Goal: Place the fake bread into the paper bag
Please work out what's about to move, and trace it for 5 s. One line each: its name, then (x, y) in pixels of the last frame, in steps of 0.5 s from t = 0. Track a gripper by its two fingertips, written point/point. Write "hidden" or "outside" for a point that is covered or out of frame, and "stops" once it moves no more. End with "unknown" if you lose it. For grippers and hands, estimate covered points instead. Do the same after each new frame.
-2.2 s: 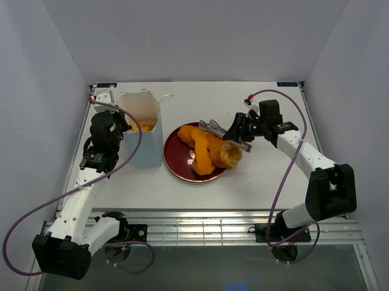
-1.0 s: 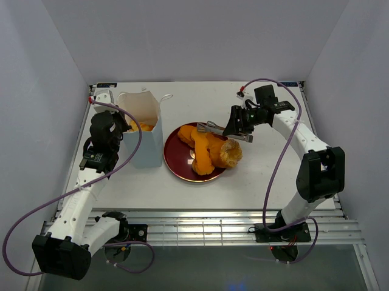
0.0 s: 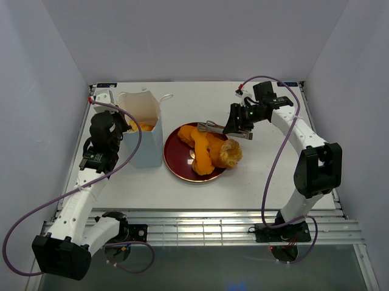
metal tongs: (224, 130) (222, 131) (218, 133) (213, 138) (219, 137) (221, 143) (220, 144) (219, 139) (219, 130) (225, 106) (195, 79)
long braided bread: (202, 152) (202, 152) (199, 152) (200, 152) (199, 151) (199, 151) (199, 151) (197, 145) (195, 133) (196, 95) (160, 62)
robot's right gripper: (223, 132)/(230, 133) (223, 133)/(229, 133) (217, 137)/(222, 137) (212, 140)/(217, 139) (219, 139)/(225, 138) (221, 145)/(228, 144) (219, 148)/(226, 147) (218, 144)/(221, 144) (219, 135)/(221, 134) (227, 112)/(230, 111) (203, 86)/(206, 84)

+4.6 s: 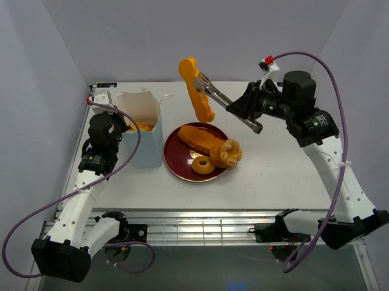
metal tongs: (226, 102) (191, 76) (179, 89) (172, 105) (168, 112) (168, 107) (184, 104) (212, 122) (226, 163) (225, 177) (224, 177)
long braided bread: (196, 90) (155, 58) (145, 75) (141, 95) (138, 109) (137, 121) stops
robot's right gripper: (227, 107)/(230, 106) (196, 84)/(198, 82) (168, 95)/(170, 93) (172, 116)/(174, 114) (170, 118)/(174, 116) (168, 113)/(173, 110) (184, 105)/(189, 102) (215, 133)/(221, 130) (223, 172)/(228, 168) (224, 183)/(231, 178) (222, 182)/(229, 177)

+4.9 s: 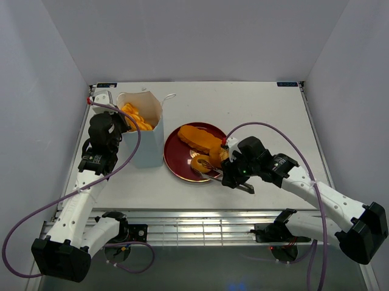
metal tongs: (224, 178) (219, 172) (219, 170) (217, 171) (218, 172) (219, 173) (219, 177) (217, 174) (213, 161) (208, 131) (198, 110)
ring-shaped bread: (202, 164) (201, 163) (201, 163) (201, 163) (201, 163) (201, 163) (199, 163) (196, 161) (192, 145) (184, 107) (172, 83)
robot's right gripper: (222, 183)/(229, 177) (219, 175)/(225, 170) (218, 176)/(224, 170) (216, 176)/(222, 171) (218, 178)/(223, 173) (218, 178)/(224, 173) (219, 181)/(222, 178) (217, 177)/(219, 175) (213, 163)/(215, 162) (212, 133)/(215, 131) (196, 115)/(198, 113)

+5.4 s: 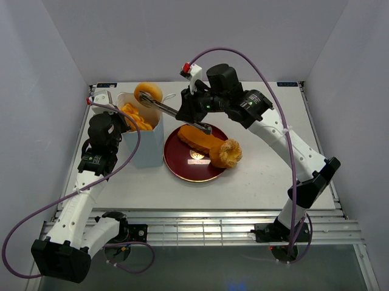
metal tongs: (174, 113) (171, 114) (174, 112) (206, 118) (243, 152) (250, 176) (231, 177) (216, 166) (218, 156) (248, 153) (249, 154)
ring-shaped bread: (148, 94) (146, 129) hidden hidden hidden hidden hidden hidden hidden hidden hidden
sesame-topped bread roll: (226, 154) (226, 154) (226, 154) (226, 154) (226, 154) (226, 154) (212, 155) (198, 154) (195, 154) stops
robot's left gripper: (122, 112)/(122, 112) (122, 112)/(122, 112) (121, 112)/(121, 112) (121, 112)/(121, 112) (121, 112)/(121, 112) (121, 112)/(121, 112) (122, 112)/(122, 112) (122, 112)/(122, 112) (122, 112)/(122, 112) (121, 112)/(121, 112) (113, 113)/(123, 111)
robot's right gripper: (176, 117)/(178, 115) (171, 118)/(175, 114) (175, 115)/(177, 112) (204, 117)/(207, 114) (243, 155)/(245, 154) (248, 178)/(250, 177) (228, 179)/(230, 178) (213, 169)/(215, 169) (218, 157)/(220, 156) (248, 154)/(250, 154) (246, 154)/(248, 154)

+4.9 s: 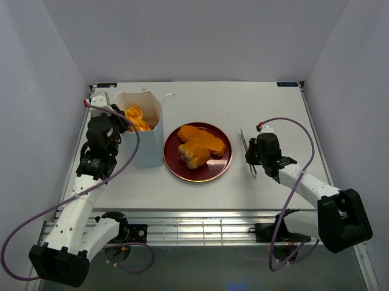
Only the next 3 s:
robot's left gripper: (114, 113)/(123, 111) (111, 113)/(121, 110) (108, 113)/(121, 110) (103, 114)/(122, 109) (101, 115)/(123, 108) (95, 129)/(117, 122) (101, 142)/(123, 136)
robot's right gripper: (247, 155)/(249, 155) (246, 157)/(251, 158) (244, 156)/(254, 157) (241, 153)/(256, 154) (243, 139)/(260, 140) (253, 116)/(273, 119) (253, 128)/(273, 129)

